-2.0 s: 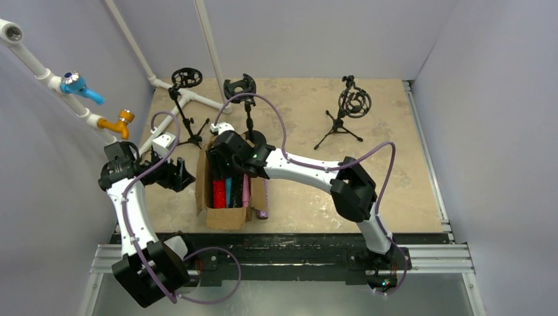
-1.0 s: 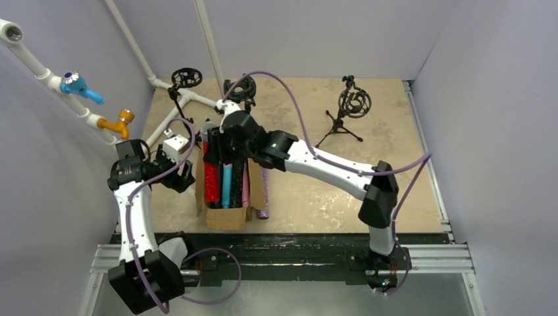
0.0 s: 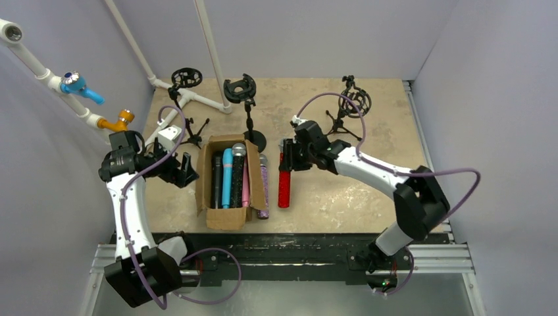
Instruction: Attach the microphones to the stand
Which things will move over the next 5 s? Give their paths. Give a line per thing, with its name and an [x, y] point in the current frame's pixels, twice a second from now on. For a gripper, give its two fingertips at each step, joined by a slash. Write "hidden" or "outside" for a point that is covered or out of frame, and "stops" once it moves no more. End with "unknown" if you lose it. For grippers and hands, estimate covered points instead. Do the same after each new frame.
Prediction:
black glitter microphone with silver head: [237, 176] [237, 176] [237, 176] [237, 176] [237, 176] [237, 176] [237, 176] [234, 177] [249, 145] [291, 176] [289, 177]
robot's left gripper: [181, 164]/[198, 175] [178, 158]/[198, 167] [174, 157]/[196, 163] [152, 147]/[180, 150] [160, 147]/[186, 150] [167, 155]/[192, 159] [169, 159]/[192, 163] stops
robot's right gripper: [281, 168]/[289, 167] [273, 171]/[282, 171] [267, 170]/[282, 172] [254, 160]/[278, 157] [228, 165]/[250, 157] [218, 179]/[239, 172] [225, 176]/[244, 170] [223, 177]/[233, 173] [232, 143]/[243, 140] [288, 174]/[298, 173] [284, 173]/[294, 173]

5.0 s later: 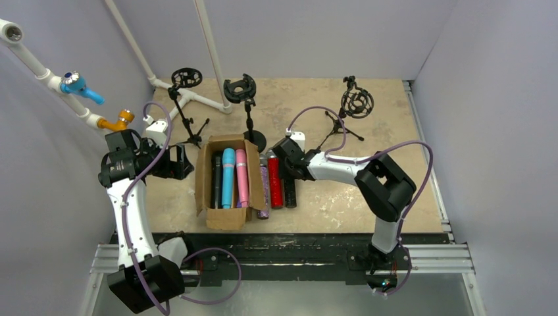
black tripod stand with shock mount: [347, 113] [347, 113] [347, 113] [347, 113] [348, 112] [354, 112] [365, 118] [367, 122] stops
robot's right gripper: [282, 173]/[293, 173] [279, 170]/[292, 170] [285, 98]/[306, 97] [337, 76]/[362, 77] [346, 84]/[362, 84] [369, 85]/[380, 85] [374, 82]/[396, 85] [375, 70]/[402, 76] [262, 109]/[286, 104] [220, 184]/[237, 175] [218, 182]/[233, 175]

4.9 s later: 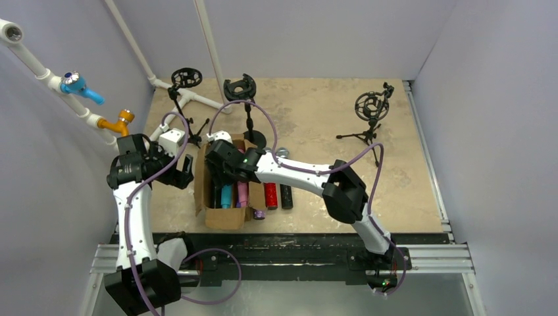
red glitter microphone: [269, 178] [269, 178] [269, 178] [269, 178] [269, 178] [269, 178] [269, 178] [269, 178] [275, 178] [282, 177] [282, 177]
black glitter microphone with silver head: [285, 178] [285, 178] [285, 178] [285, 178] [285, 178] [282, 178] [282, 178] [282, 178] [287, 178] [296, 178] [303, 178]
light blue microphone: [227, 178] [223, 175] [235, 158] [300, 167] [298, 178] [295, 180] [294, 180] [297, 180] [302, 180] [309, 181] [318, 183]
black microphone with orange end: [216, 183] [215, 183] [215, 183] [215, 183] [215, 183] [215, 183] [215, 183] [215, 183] [207, 182] [194, 180] [191, 184]
pink microphone: [242, 178] [240, 178] [240, 178] [240, 178] [240, 178] [240, 178] [240, 178] [239, 179] [230, 181] [221, 180] [219, 185]
gold microphone: hidden hidden [229, 183] [229, 183] [229, 183] [229, 183] [229, 183] [229, 183] [220, 184] [208, 182] [205, 188]
peach microphone: hidden hidden [221, 184] [221, 184] [221, 184] [221, 184] [221, 184] [221, 184] [213, 184] [201, 182] [198, 186]
plain violet microphone: [239, 183] [239, 183] [239, 183] [239, 183] [239, 183] [239, 183] [239, 183] [238, 183] [228, 184] [216, 184] [213, 188]
cardboard box: [228, 182] [228, 182] [228, 182] [228, 182] [228, 182] [228, 182] [228, 182] [228, 182] [217, 183] [207, 181] [205, 184]
robot's left gripper: [171, 168]/[193, 177] [170, 168]/[192, 177] [172, 171]/[193, 181] [181, 166]/[201, 177] [181, 167]/[202, 177] [179, 169]/[201, 178] [182, 167]/[203, 175] [197, 165]/[209, 168] [197, 161]/[198, 161] [185, 160]/[186, 160] [182, 163]/[183, 163]
robot's right gripper: [218, 182]/[233, 175] [218, 178]/[224, 176] [226, 149]/[234, 147] [300, 171]/[307, 171] [294, 177]/[301, 177] [289, 174]/[299, 174] [246, 145]/[258, 144] [240, 163]/[252, 160] [236, 166]/[247, 163] [221, 154]/[235, 150] [195, 178]/[207, 173]

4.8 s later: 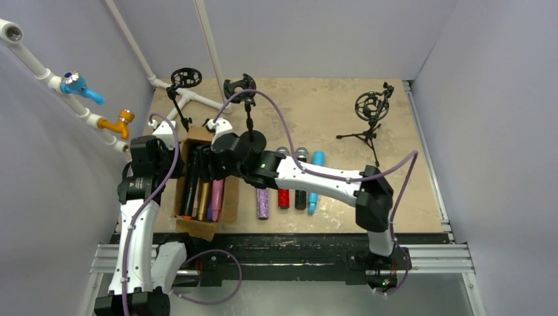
black glitter microphone with silver head: [301, 178] [308, 179] [313, 179] [318, 180] [324, 181] [330, 182] [337, 183] [343, 184] [349, 185] [356, 187] [365, 190]
light blue microphone: [315, 182] [324, 185] [335, 188] [350, 191] [365, 198] [381, 209] [398, 221] [403, 234] stops
black microphone with orange end: [191, 183] [192, 186] [193, 185] [216, 159] [300, 170] [307, 179] [308, 190] stops
peach microphone: [197, 186] [199, 188] [193, 186] [191, 183] [191, 182] [191, 182] [192, 182] [190, 182] [189, 182] [185, 184] [182, 185]
robot's left gripper: [182, 163]/[183, 163] [183, 165]/[184, 165] [179, 164]/[180, 164] [176, 164]/[178, 164] [176, 164]/[177, 164] [178, 163]/[179, 163] [179, 162]/[180, 162] [178, 162]/[179, 162] [176, 163]/[177, 163] [174, 166]/[175, 166] [167, 168]/[168, 167]
robot's right gripper: [197, 171]/[211, 165] [189, 181]/[202, 177] [187, 179]/[198, 175] [206, 155]/[215, 151] [295, 163]/[304, 162] [302, 179]/[314, 178] [309, 164]/[332, 169] [243, 157]/[265, 154] [208, 174]/[229, 167] [211, 178]/[231, 169] [194, 161]/[214, 153]

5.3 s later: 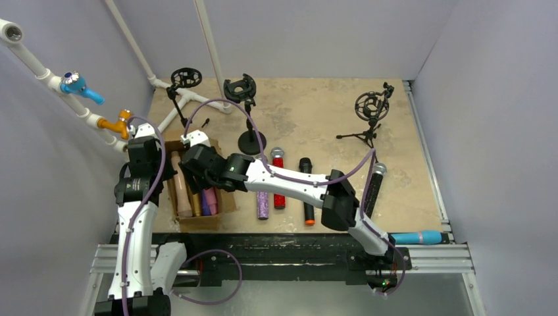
black glitter microphone with silver head: [371, 192] [382, 198] [392, 202] [397, 203] stops
pink microphone: [208, 182] [208, 180] [204, 176] [221, 159] [277, 163] [290, 171] [289, 174] [290, 175] stops
robot's right gripper: [193, 182]/[210, 173] [199, 184]/[214, 175] [201, 180]/[208, 176] [215, 161]/[223, 157] [286, 161]/[293, 159] [288, 175]/[294, 174] [280, 172]/[294, 169] [229, 149]/[244, 144] [191, 183]/[203, 176] [187, 183]/[199, 175] [195, 180]/[207, 172]

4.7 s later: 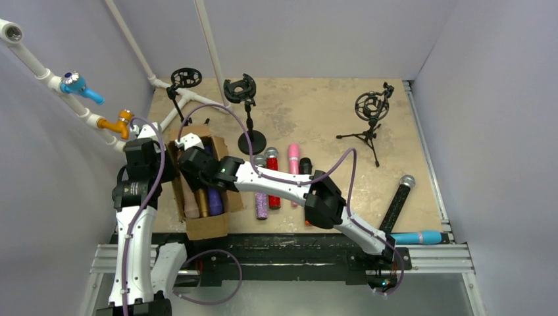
black microphone with orange end: [308, 190] [308, 190] [308, 190] [308, 190] [308, 190] [310, 190] [331, 192] [353, 197] [374, 204] [381, 207] [381, 207]
pink microphone: [294, 175] [294, 175] [294, 175] [294, 175] [295, 174] [300, 174] [321, 174] [345, 177] [362, 184] stops
gold microphone: [199, 186] [201, 185] [218, 179] [247, 170] [283, 175] [288, 182] [301, 182] [300, 182] [293, 183] stops
robot's right gripper: [192, 180]/[205, 173] [194, 185]/[202, 179] [189, 172]/[194, 168] [229, 166]/[236, 163] [279, 172]/[285, 171] [286, 179]/[292, 177] [297, 176]/[308, 173] [268, 157]/[284, 152] [200, 173]/[213, 165] [189, 191]/[202, 183] [192, 189]/[197, 186]

